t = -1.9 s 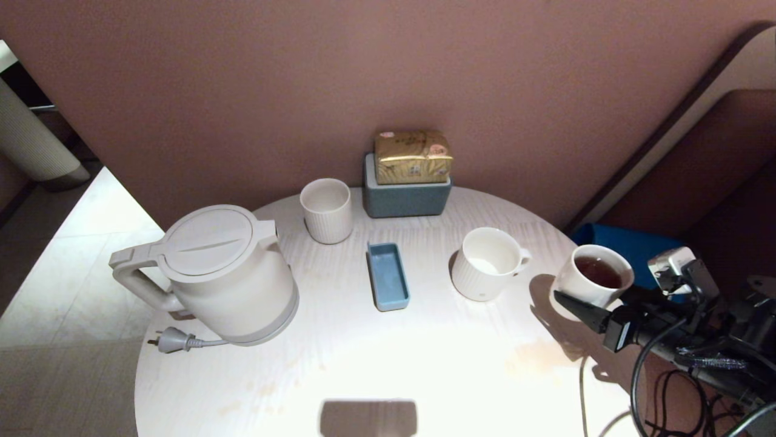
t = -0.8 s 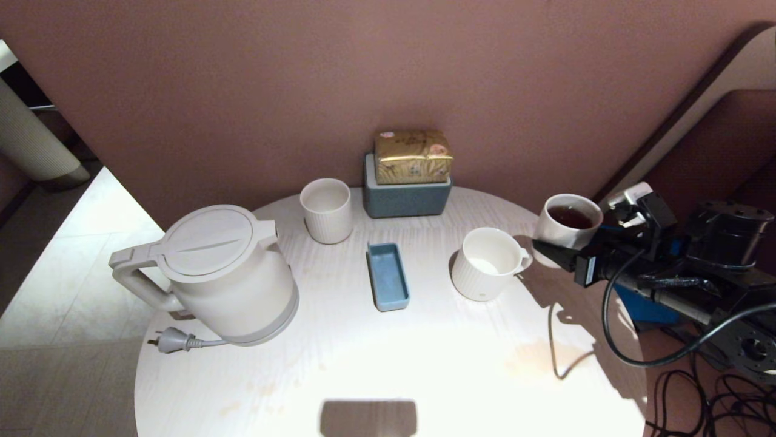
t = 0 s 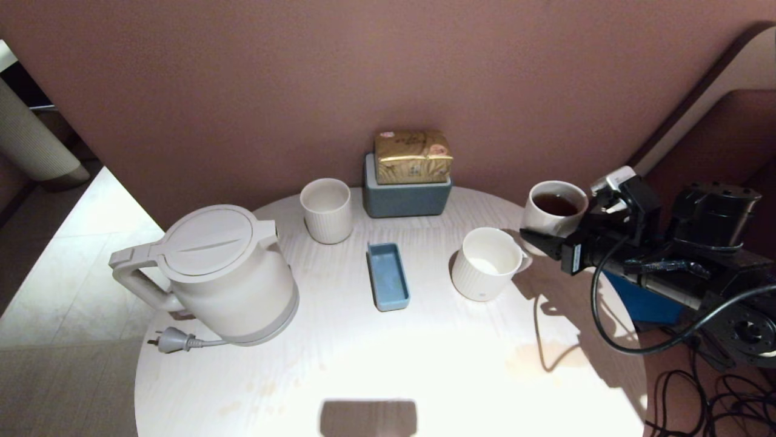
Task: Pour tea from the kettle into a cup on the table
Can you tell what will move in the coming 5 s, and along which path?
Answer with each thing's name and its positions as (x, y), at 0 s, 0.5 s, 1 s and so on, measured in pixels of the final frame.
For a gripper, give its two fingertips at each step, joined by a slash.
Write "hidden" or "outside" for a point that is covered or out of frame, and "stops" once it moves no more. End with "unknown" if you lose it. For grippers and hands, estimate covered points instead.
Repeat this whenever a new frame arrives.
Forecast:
white handleless cup: (553, 217) (549, 214) (544, 211) (540, 206) (536, 200) (534, 198) (524, 206) stops
robot's right gripper: (527, 228)/(557, 212) (517, 232)/(547, 212) (517, 230)/(547, 208) (516, 223)/(547, 201) (513, 217)/(543, 193) (512, 214)/(541, 187) (506, 226)/(530, 193) (507, 220)/(530, 185) (509, 222)/(530, 184) stops

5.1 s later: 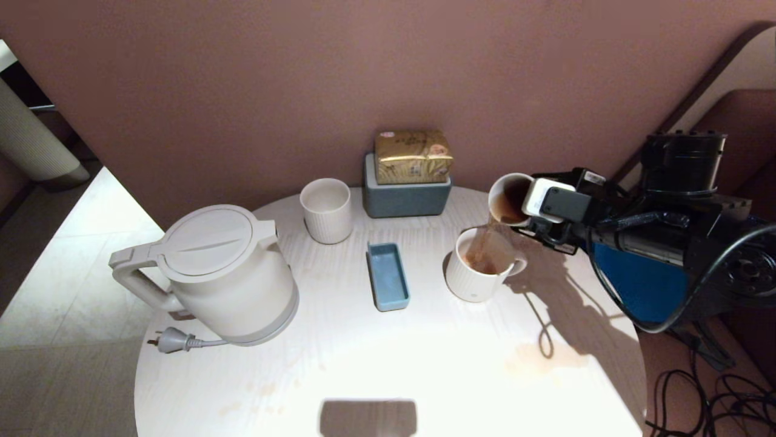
white handleless cup: (524, 202) (525, 202) (523, 203) (519, 201) (518, 198) (517, 195) (514, 194) (511, 196) stops
robot's right gripper: (515, 219)/(531, 178) (517, 218)/(532, 176) (517, 217)/(530, 175) (513, 215)/(525, 173) (514, 210)/(524, 167) (516, 208)/(523, 165) (515, 205)/(520, 163) (516, 205)/(518, 164) (514, 205)/(514, 165) stops

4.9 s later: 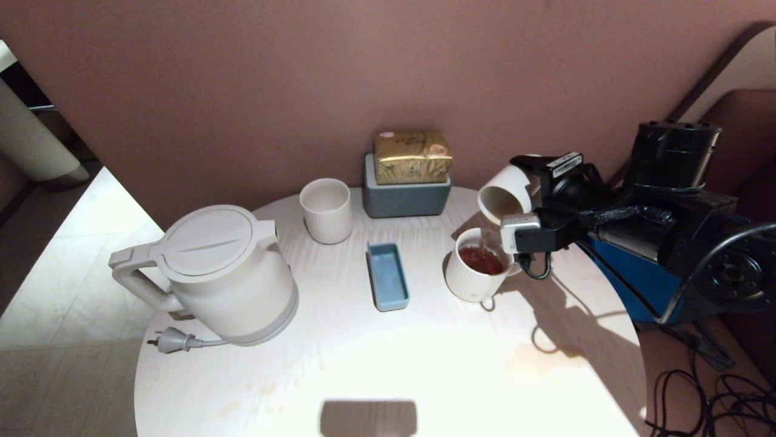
white handleless cup: (508, 194) (503, 201) (506, 206) (527, 204) (556, 206) (587, 207) (622, 290) (620, 352) (598, 396) (536, 379) (503, 361)
robot's right gripper: (517, 200)/(513, 161) (512, 206)/(507, 168) (515, 212)/(511, 173) (532, 216)/(537, 174) (538, 209)/(560, 166) (558, 230)/(595, 197) (585, 299)/(621, 274) (591, 399)/(619, 361) (562, 428)/(584, 382) (506, 400)/(531, 361) (474, 384)/(501, 349)

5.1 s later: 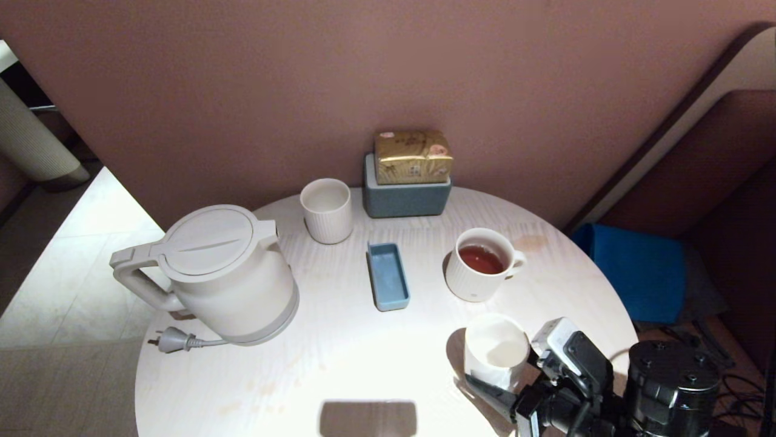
robot's right gripper: (470, 377)/(498, 343) (458, 374)/(487, 341) (458, 387)/(492, 347) (469, 396)/(509, 348) (507, 402)/(552, 348) (611, 400)/(674, 349) outside outside outside outside outside

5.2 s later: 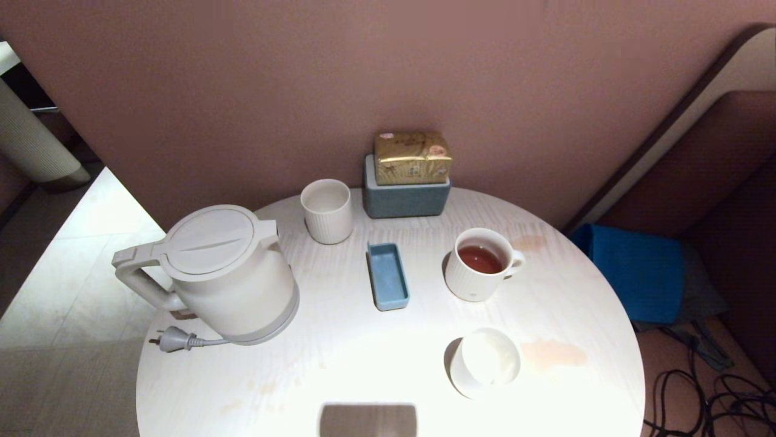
white handleless cup: (485, 363) (485, 363) (485, 363) (485, 363) (484, 363) (477, 361) (469, 362) (461, 364) (456, 367) stops
white mug with handle: (481, 265) (481, 265) (481, 265) (481, 265) (481, 265) (473, 273) (466, 283) (458, 295) (453, 305) stops

